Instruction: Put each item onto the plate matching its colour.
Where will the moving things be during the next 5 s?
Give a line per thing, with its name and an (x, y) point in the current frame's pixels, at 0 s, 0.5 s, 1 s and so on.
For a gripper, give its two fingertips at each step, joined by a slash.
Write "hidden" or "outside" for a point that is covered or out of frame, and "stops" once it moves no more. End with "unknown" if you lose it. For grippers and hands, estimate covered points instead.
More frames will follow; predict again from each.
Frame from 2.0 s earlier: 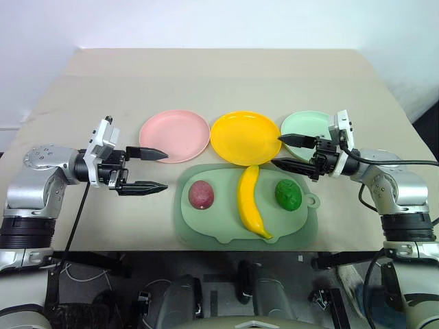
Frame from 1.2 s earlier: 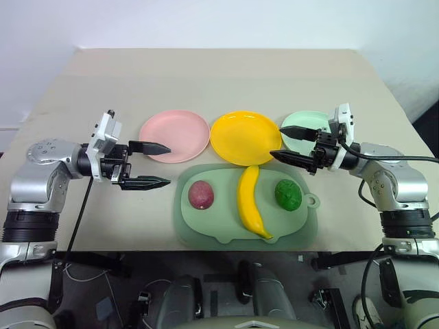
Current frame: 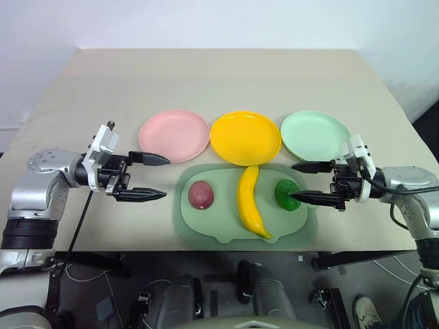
green lime: (288, 195) (288, 192) (288, 175) (302, 129) (314, 140) hidden (322, 145) stops
left gripper: (171, 162)/(167, 194) (170, 159)/(167, 191) (170, 158)/(166, 190) (169, 158)/(166, 189) (169, 158)/(166, 190) (169, 158)/(167, 189) (172, 157)/(169, 188) stops
right gripper: (291, 167)/(289, 195) (282, 174)/(279, 204) (280, 163)/(274, 187) (296, 119)/(283, 137) (307, 105)/(287, 119) (282, 113)/(262, 124) (275, 145)/(253, 153) (272, 163)/(248, 171) (257, 180)/(234, 190) (251, 181)/(230, 194) (249, 178)/(232, 186)

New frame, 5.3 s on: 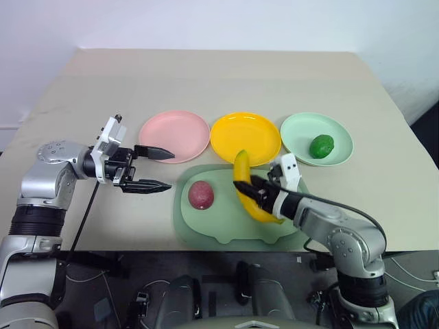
yellow banana: (249, 191) (256, 147) (246, 129) (235, 131) stops
left gripper: (176, 156)/(172, 186) (175, 156)/(172, 185) (175, 156)/(173, 185) (177, 155)/(175, 185) (184, 155)/(184, 185) (194, 168)/(194, 199) (200, 175)/(201, 206) (203, 177)/(207, 207) (206, 179)/(211, 208) (208, 182)/(213, 209) (203, 177)/(212, 203)
right gripper: (248, 176)/(233, 182) (257, 134)/(243, 136) (260, 116)/(243, 115) (265, 126)/(248, 132) (274, 145)/(263, 161) (287, 151)/(281, 175) (293, 147)/(290, 175) (291, 143)/(289, 171) (290, 141)/(288, 170) (290, 139)/(288, 168) (289, 136)/(287, 164)

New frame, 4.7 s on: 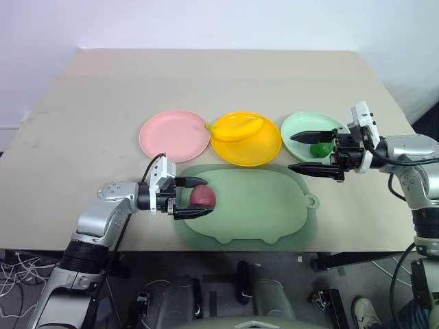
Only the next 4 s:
reddish-purple passion fruit: (202, 197) (203, 191) (195, 171) (176, 135) (164, 131) (165, 129) (172, 128) stops
left gripper: (208, 182)/(213, 210) (204, 179)/(212, 204) (193, 161)/(205, 181) (171, 128)/(188, 140) (152, 117)/(171, 126) (128, 93)/(155, 104) (146, 90)/(176, 95) (191, 123)/(218, 125) (189, 130)/(211, 145)
right gripper: (289, 138)/(287, 167) (289, 135)/(286, 163) (288, 132)/(285, 160) (287, 129)/(284, 157) (287, 128)/(282, 155) (286, 124)/(279, 150) (285, 109)/(267, 127) (313, 109)/(289, 119) (299, 128)/(278, 140)

